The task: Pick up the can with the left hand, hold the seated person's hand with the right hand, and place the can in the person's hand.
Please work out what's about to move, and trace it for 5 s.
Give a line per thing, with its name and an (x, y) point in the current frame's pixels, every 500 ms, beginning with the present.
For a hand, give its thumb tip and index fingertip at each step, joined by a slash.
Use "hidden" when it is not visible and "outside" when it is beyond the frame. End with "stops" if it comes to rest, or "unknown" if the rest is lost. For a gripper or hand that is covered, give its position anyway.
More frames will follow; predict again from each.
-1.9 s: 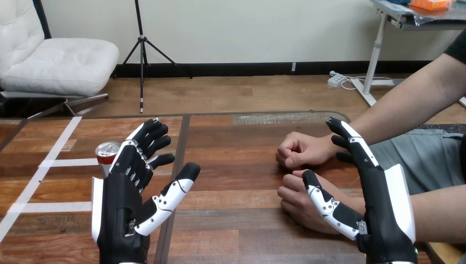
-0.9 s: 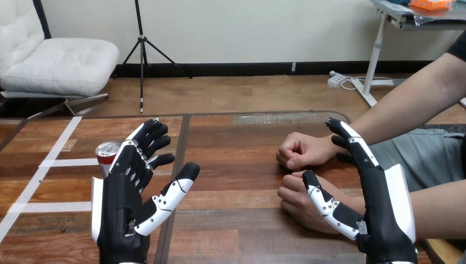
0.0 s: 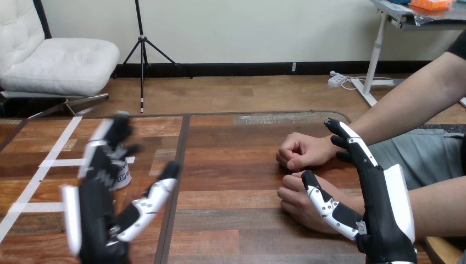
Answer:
left robot hand: (175, 165)/(124, 114) (142, 160)/(73, 109) (119, 148)/(42, 103) (116, 141)/(44, 96) (116, 138)/(53, 97) (127, 140)/(72, 102) (143, 142)/(91, 106) (155, 146)/(105, 110) (159, 151)/(99, 112) (158, 149)/(88, 108) (155, 147)/(80, 104)

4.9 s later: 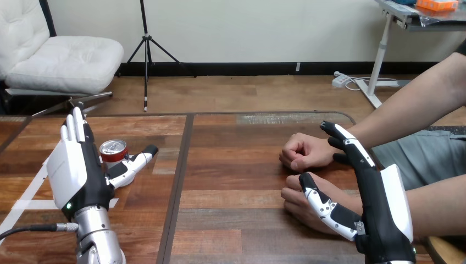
left robot hand: (155, 147)/(81, 104) (154, 145)/(76, 101) (151, 146)/(76, 101) (151, 154)/(91, 115) (155, 160)/(103, 121) (158, 155)/(108, 115) (158, 153)/(107, 112) (157, 154)/(104, 112) (154, 156)/(98, 113) (150, 157)/(96, 114) (148, 157)/(98, 115)

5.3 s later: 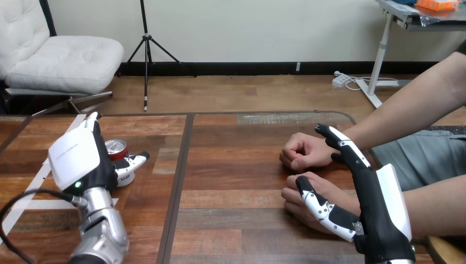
left robot hand: (147, 155)/(99, 114) (149, 150)/(103, 112) (149, 150)/(103, 114) (147, 154)/(102, 119) (150, 154)/(104, 118) (151, 152)/(105, 117) (152, 150)/(106, 116) (152, 149)/(108, 116) (150, 151)/(111, 119) (148, 154)/(115, 123) (147, 155)/(118, 126)
right robot hand: (300, 179)/(316, 126) (299, 179)/(315, 126) (301, 177)/(316, 125) (304, 180)/(319, 129) (306, 179)/(321, 128) (308, 179)/(322, 127) (311, 182)/(324, 129) (315, 182)/(328, 130) (316, 183)/(329, 131) stops

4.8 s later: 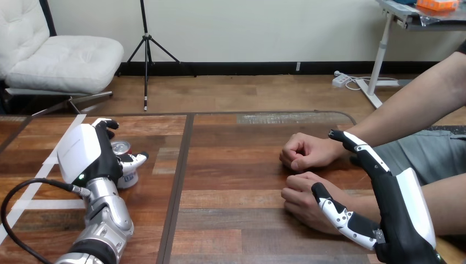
red and white beverage can: (122, 165) (126, 168) (130, 170) (130, 170) (130, 171) (130, 171) (128, 169) stops
robot's left hand: (117, 139) (117, 146) (118, 148) (118, 148) (119, 149) (120, 149) (121, 150) (122, 145) (121, 142) stops

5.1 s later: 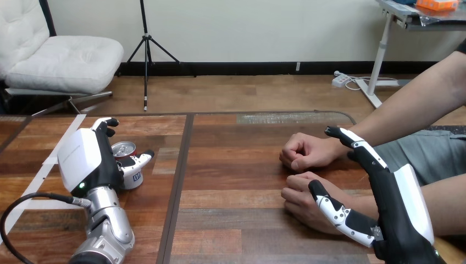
left robot hand: (152, 152)/(118, 123) (150, 154)/(112, 123) (147, 155)/(106, 123) (146, 159)/(101, 125) (145, 160)/(99, 127) (146, 162)/(102, 129) (148, 164)/(105, 133) (150, 166)/(108, 136) (151, 168)/(111, 138) (154, 169)/(118, 139) (155, 169)/(124, 139)
right robot hand: (312, 182)/(325, 130) (312, 182)/(325, 130) (312, 182)/(325, 130) (312, 182)/(325, 131) (312, 182)/(324, 131) (312, 184)/(324, 132) (313, 186)/(324, 135) (313, 188)/(324, 137) stops

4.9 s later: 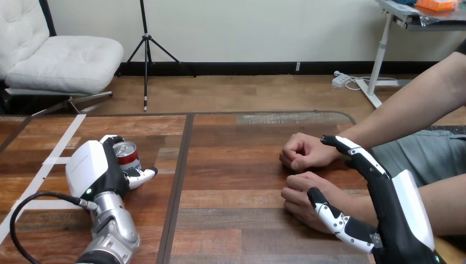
red and white beverage can: (127, 166) (134, 170) (137, 172) (138, 172) (138, 171) (140, 168) (149, 160) (156, 157) (163, 154) (171, 152) (180, 156)
left robot hand: (155, 170)/(123, 139) (154, 165)/(126, 140) (156, 164)/(128, 141) (157, 164)/(129, 141) (158, 164)/(130, 141) (160, 160)/(131, 137) (167, 152)/(138, 132) (174, 149)/(144, 128) (181, 146)/(151, 125) (188, 144)/(158, 122) (197, 150)/(167, 127)
right robot hand: (311, 190)/(321, 139) (313, 190)/(322, 139) (314, 191)/(323, 140) (314, 191)/(323, 140) (314, 191)/(323, 140) (313, 192)/(323, 141) (313, 192)/(323, 141) (312, 201)/(322, 142) (311, 211)/(321, 144) (312, 220)/(322, 147) (329, 233)/(332, 152)

